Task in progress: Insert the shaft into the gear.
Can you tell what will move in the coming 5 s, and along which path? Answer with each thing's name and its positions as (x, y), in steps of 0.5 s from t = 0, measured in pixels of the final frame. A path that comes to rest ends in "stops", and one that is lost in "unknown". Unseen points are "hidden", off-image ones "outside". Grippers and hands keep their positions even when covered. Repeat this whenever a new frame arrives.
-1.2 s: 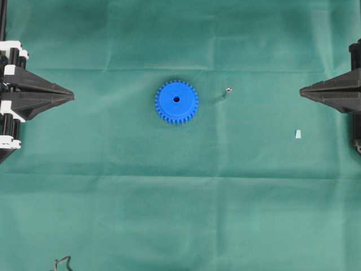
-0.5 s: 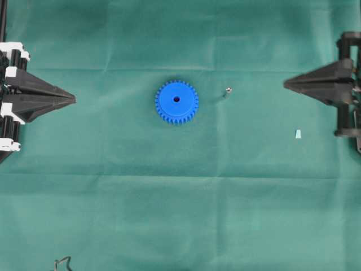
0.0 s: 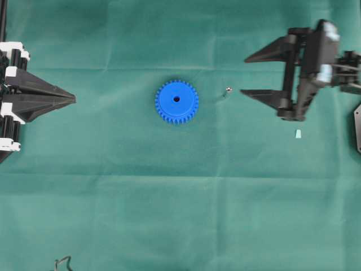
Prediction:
small metal shaft: (227, 92) (227, 92) (226, 88) (226, 84) (216, 83) (192, 86) (173, 87) (175, 92) (175, 95) (176, 97) (177, 98)
robot's right gripper: (251, 75) (230, 88) (229, 88) (229, 86) (233, 77) (196, 84) (178, 83) (176, 91) (176, 91) (176, 93) (176, 95)

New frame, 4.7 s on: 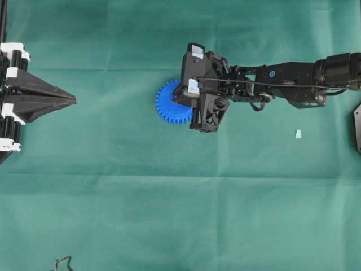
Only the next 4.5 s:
robot's right gripper: (176, 94) (176, 94) (174, 94) (176, 84) (203, 74) (261, 75) (277, 79) stops

